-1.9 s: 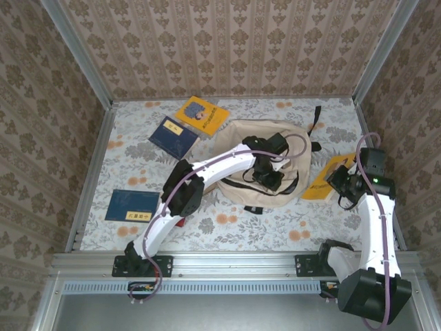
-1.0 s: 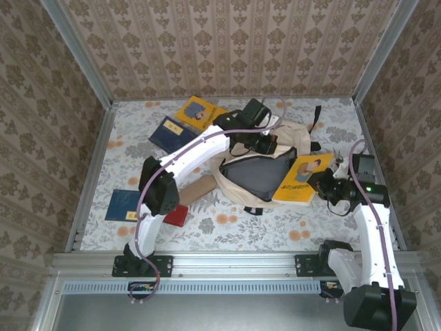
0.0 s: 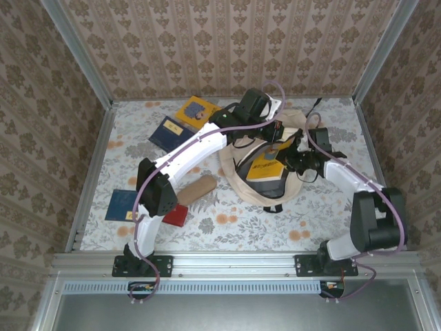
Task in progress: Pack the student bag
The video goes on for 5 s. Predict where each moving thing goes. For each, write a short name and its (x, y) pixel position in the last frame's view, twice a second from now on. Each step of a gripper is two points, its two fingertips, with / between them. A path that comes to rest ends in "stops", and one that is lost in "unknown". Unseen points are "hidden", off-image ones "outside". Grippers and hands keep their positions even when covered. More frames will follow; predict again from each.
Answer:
beige backpack: (263, 158) (260, 156) (258, 155) (258, 154) (256, 152) (256, 151) (256, 152) (256, 152) stops
yellow book with dark-haired figure: (271, 161) (266, 161) (265, 162) (265, 164) (265, 161) (266, 154) (264, 151) (262, 145) hidden hidden hidden
robot's left gripper: (282, 133)/(282, 133) (280, 133)/(280, 133) (276, 137)/(276, 137) (276, 138)/(277, 138) (276, 140)/(276, 140) (277, 142)/(277, 142) (277, 143)/(277, 143) (278, 147)/(278, 147) (273, 146)/(276, 147) (214, 141)/(229, 137) (177, 141)/(184, 138)
robot's right gripper: (275, 159)/(277, 161) (268, 157)/(271, 160) (277, 165)/(285, 173) (271, 180)/(276, 185) (272, 175)/(276, 180) (281, 164)/(287, 170) (277, 172)/(280, 176) (272, 160)/(273, 162) (283, 167)/(289, 175) (299, 167)/(313, 179) (258, 158)/(275, 164)

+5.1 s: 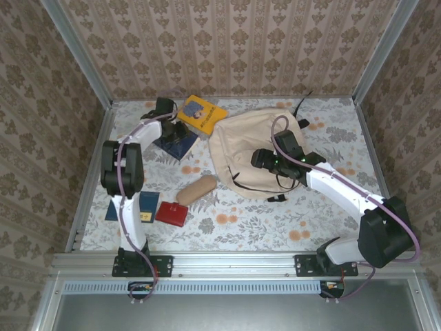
navy book with yellow label: (174, 139) (180, 152) (188, 170) (187, 169) (187, 170) (187, 170) (188, 163) (189, 152) (196, 127) (207, 114) (211, 113)
robot's left gripper: (179, 139)/(186, 135) (185, 155)/(193, 152) (187, 172)/(199, 168) (162, 176)/(173, 168) (169, 180)/(177, 173) (174, 182)/(182, 174) (182, 171)/(187, 165) (179, 165)/(180, 164) (192, 139)/(193, 139) (207, 128)/(207, 127) (209, 126)/(210, 125)
robot's right gripper: (256, 159)/(273, 165) (253, 161)/(270, 166) (231, 171)/(249, 173) (202, 170)/(218, 168) (199, 175)/(212, 174) (200, 177)/(208, 176) (199, 174)/(207, 175) (205, 169)/(219, 171) (219, 144)/(231, 156) (220, 129)/(222, 144) (220, 126)/(220, 136)

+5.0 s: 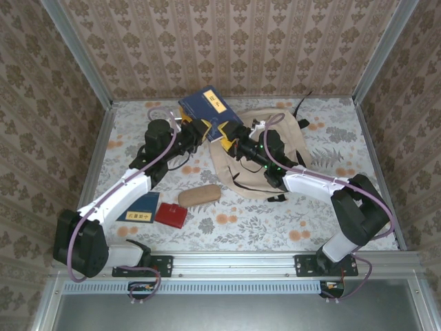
navy book with yellow label: (211, 113) (239, 120) (272, 131) (323, 155) (329, 165) (327, 170) (320, 167) (296, 164) (276, 154) (267, 145) hidden
robot's left gripper: (209, 126)/(210, 125) (208, 141)/(211, 134) (219, 162)/(234, 157) (263, 172)/(278, 177) (283, 178)/(292, 181) (287, 181)/(291, 182) (283, 166)/(283, 166) (268, 129)/(268, 129) (269, 128)/(269, 128) (267, 126)/(267, 126) (264, 123)/(264, 123)
robot's right gripper: (220, 126)/(220, 136) (227, 132)/(228, 134) (280, 137)/(281, 138) (330, 161)/(332, 163) (329, 173)/(330, 175) (328, 175)/(330, 177) (324, 174)/(326, 176) (305, 169)/(306, 171) (283, 161)/(284, 162) (264, 150)/(265, 152) (258, 144)/(264, 155)

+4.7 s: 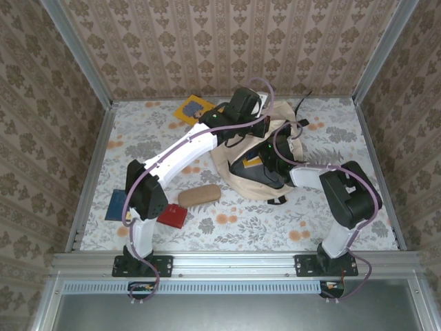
yellow book with blue-haired figure: (200, 114) (200, 114) (200, 114) (200, 114) (201, 113) (198, 116) (187, 133) (182, 144) (182, 145) (183, 153) (185, 164)
robot's left gripper: (266, 125)/(266, 125) (263, 122)/(263, 122) (244, 127)/(259, 128) (202, 124)/(215, 119) (202, 120)/(213, 114) (199, 125)/(210, 118) (181, 144)/(191, 139) (181, 156)/(193, 152) (195, 143)/(200, 141) (195, 150)/(199, 149) (196, 174)/(201, 173)
robot's right gripper: (261, 148)/(262, 150) (264, 150)/(270, 162) (295, 161)/(306, 175) (300, 163)/(320, 178) (299, 168)/(319, 181) (298, 169)/(318, 182) (298, 169)/(317, 182) (296, 168)/(314, 181) (295, 168)/(314, 181) (296, 168)/(314, 181) (282, 169)/(300, 180)

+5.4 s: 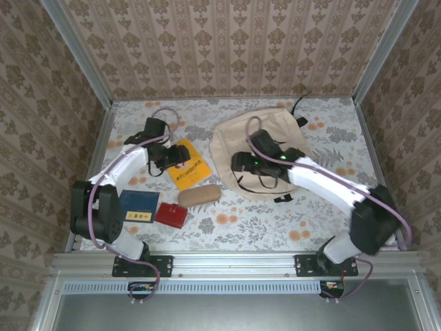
yellow book with blue-haired figure: (185, 164) (185, 164) (185, 164) (186, 163) (188, 159) (189, 155) (189, 152) (188, 123) (198, 109) (221, 112) (250, 122)
robot's left gripper: (174, 164)/(187, 159) (166, 179)/(176, 171) (172, 182)/(181, 173) (176, 181)/(183, 173) (179, 176)/(184, 168) (185, 169)/(189, 163) (184, 166)/(185, 165) (181, 136)/(183, 134) (203, 123)/(205, 121) (208, 123)/(208, 121) (209, 130)/(212, 123)
robot's right gripper: (236, 163)/(256, 166) (200, 162)/(212, 160) (200, 171)/(212, 169) (201, 171)/(211, 170) (204, 168)/(213, 167) (204, 168)/(213, 168) (199, 165)/(214, 165) (214, 133)/(228, 144) (216, 123)/(220, 141) (217, 120)/(216, 132) (224, 123)/(224, 126)

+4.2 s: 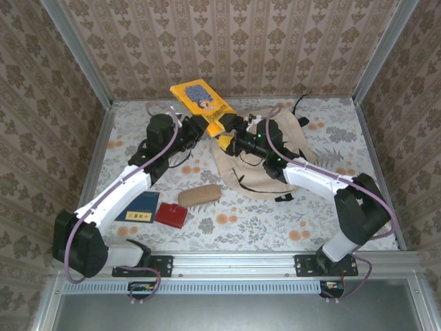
yellow book with blue-haired figure: (203, 107) (232, 116) (262, 125) (291, 134) (329, 153) (326, 161) (326, 160) (323, 161) (308, 163) (294, 166) (285, 160)
robot's left gripper: (207, 122)/(208, 120) (208, 123)/(209, 121) (207, 139)/(215, 129) (238, 159)/(254, 161) (271, 176)/(283, 182) (280, 182)/(289, 187) (280, 184)/(286, 188) (281, 180)/(281, 180) (260, 136)/(260, 136) (267, 126)/(267, 126) (269, 126)/(269, 126)
robot's right gripper: (216, 120)/(217, 136) (219, 120)/(218, 128) (241, 128)/(242, 131) (296, 144)/(299, 146) (331, 161)/(334, 164) (329, 168)/(332, 170) (329, 168)/(332, 170) (330, 168)/(333, 170) (326, 167)/(329, 170) (303, 173)/(305, 176) (295, 163)/(296, 165)

